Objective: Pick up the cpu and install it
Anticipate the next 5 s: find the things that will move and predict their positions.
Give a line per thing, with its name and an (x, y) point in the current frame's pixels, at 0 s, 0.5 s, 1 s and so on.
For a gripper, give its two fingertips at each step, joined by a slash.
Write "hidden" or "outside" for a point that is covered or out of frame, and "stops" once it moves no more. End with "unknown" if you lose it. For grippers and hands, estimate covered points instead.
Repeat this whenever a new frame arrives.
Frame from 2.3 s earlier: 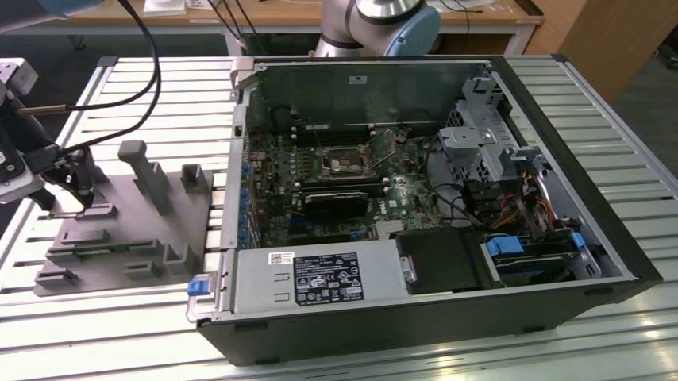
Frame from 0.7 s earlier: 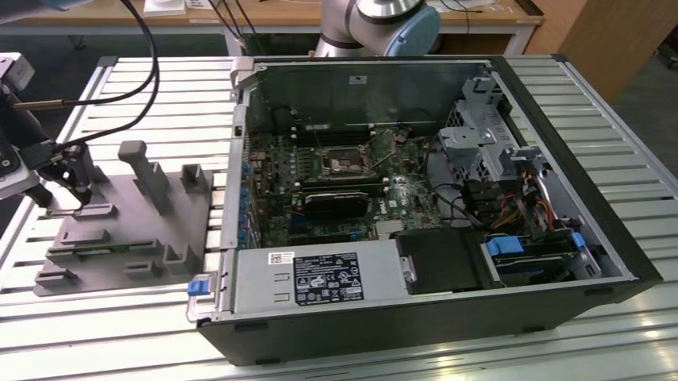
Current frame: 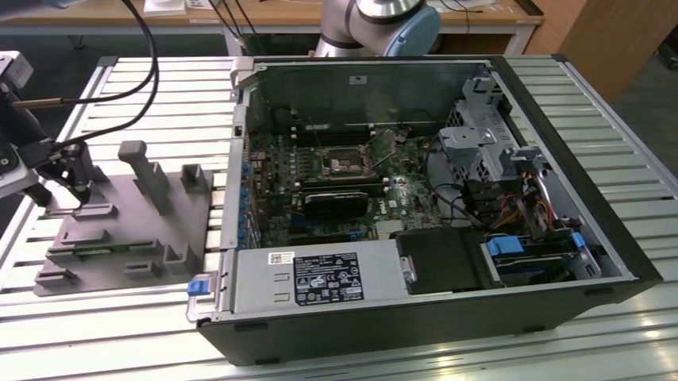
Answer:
square silver CPU: (64, 198) (62, 196) (60, 194) (58, 192) (56, 190) (55, 189) (53, 187) (51, 185) (49, 184) stops
gripper: (89, 205)/(55, 208) (88, 204)/(54, 207) (85, 201)/(51, 204) (84, 199)/(49, 202) (83, 198)/(48, 200) (81, 196)/(46, 199) (79, 194)/(44, 197) (78, 193)/(43, 195) (77, 191)/(41, 194) stops

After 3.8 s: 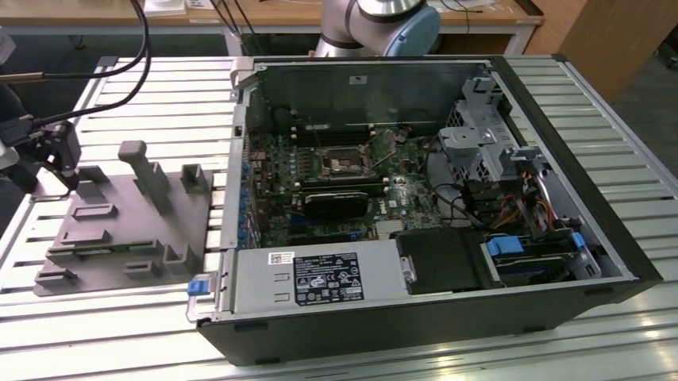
square silver CPU: (50, 184) (48, 183) (46, 181) (44, 179) (42, 178) (40, 176) (38, 173) (36, 171) (34, 169) (26, 161) (15, 150)
gripper: (77, 192)/(42, 195) (76, 190)/(40, 193) (74, 188)/(38, 191) (73, 187)/(36, 189) (71, 184)/(34, 187) (69, 182)/(32, 185) (67, 180)/(30, 183) (65, 178)/(28, 181) (63, 176)/(25, 178) (51, 160)/(11, 163) (48, 157)/(8, 159)

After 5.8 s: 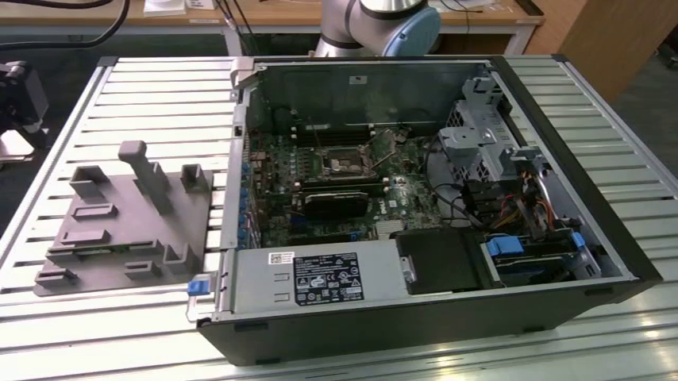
square silver CPU: (12, 145) (10, 143) (8, 142) (6, 140) (5, 137) (3, 133) (2, 130) (0, 127) (0, 123) (0, 119) (0, 115)
gripper: (46, 154)/(5, 156) (45, 152)/(4, 154) (44, 151)/(3, 153) (42, 149)/(1, 151) (39, 145)/outside (37, 142)/outside (35, 140)/outside (34, 137)/outside (31, 134)/outside (28, 130)/outside (24, 125)/outside

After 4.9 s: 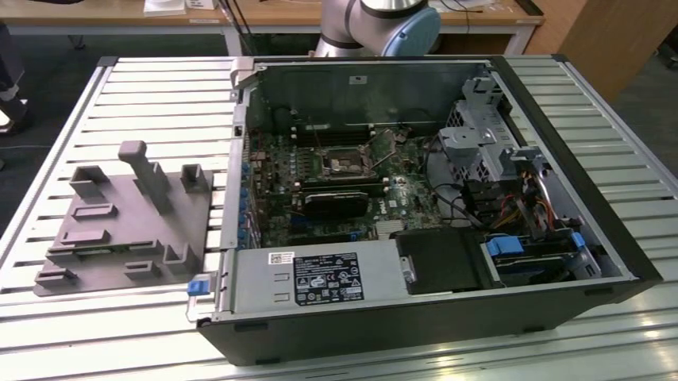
square silver CPU: (0, 115) hidden hidden hidden hidden hidden (9, 104) (14, 104) (20, 104) (24, 104) (29, 104)
gripper: (25, 126)/outside (19, 120)/outside (18, 116)/outside (27, 116)/outside (35, 116)/outside (40, 115)/outside (46, 115)/(1, 117) (52, 115)/(7, 117) (56, 115)/(12, 117) (60, 115)/(16, 117) (64, 114)/(20, 116)

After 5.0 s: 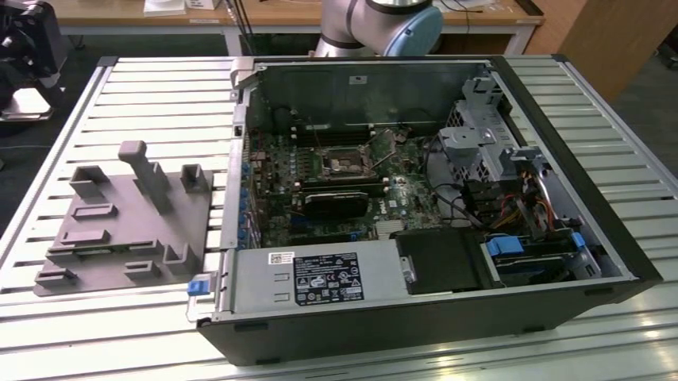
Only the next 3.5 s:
square silver CPU: (29, 104) (33, 103) (38, 103) (43, 103) (50, 103) (54, 103) (59, 102) (65, 102)
gripper: (64, 114)/(20, 116) (68, 114)/(23, 116) (72, 114)/(28, 116) (78, 114)/(34, 116) (83, 113)/(39, 115) (89, 113)/(45, 115) (94, 113)/(51, 115) (100, 113)/(57, 115)

